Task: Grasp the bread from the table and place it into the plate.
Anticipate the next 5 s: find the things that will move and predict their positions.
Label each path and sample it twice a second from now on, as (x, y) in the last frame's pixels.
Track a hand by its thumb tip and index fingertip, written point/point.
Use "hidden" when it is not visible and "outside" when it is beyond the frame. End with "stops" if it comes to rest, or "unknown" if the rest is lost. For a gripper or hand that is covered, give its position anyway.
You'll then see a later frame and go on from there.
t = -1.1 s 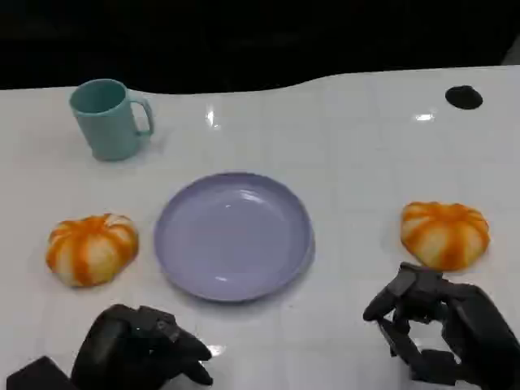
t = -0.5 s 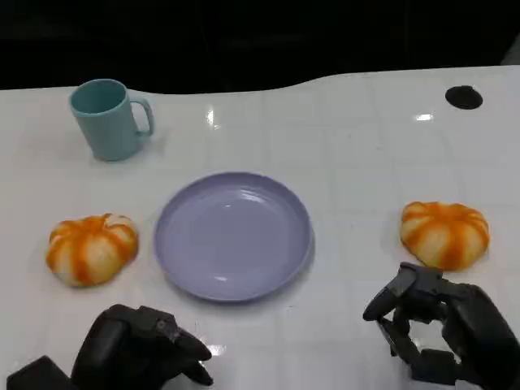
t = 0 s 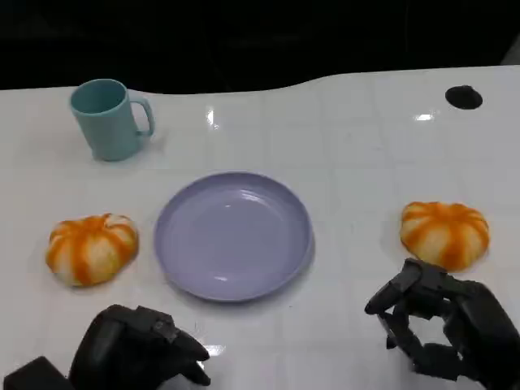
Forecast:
orange-striped round bread: (444, 236) (444, 236) (444, 236) (444, 236) (444, 236) (441, 236) (433, 236) (415, 227) (361, 217) (297, 223) (257, 227)
right robot hand: (379, 313)/(367, 310) (390, 292)/(376, 248) (418, 286)/(399, 211) (436, 283)/(409, 199) (436, 278)/(409, 201) (439, 275)/(416, 213) (433, 267)/(412, 220) (418, 262)/(397, 220) (372, 256)/(345, 214) (314, 261)/(283, 218) (275, 263)/(243, 219)

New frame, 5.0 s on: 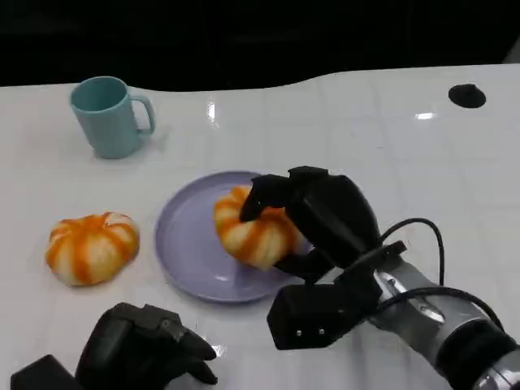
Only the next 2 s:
orange-striped round bread: (257, 227) (228, 242) (223, 245) stops
right robot hand: (275, 263)/(243, 219) (260, 256)/(225, 197) (277, 270)/(245, 201) (314, 283)/(287, 225) (358, 316)/(340, 298)

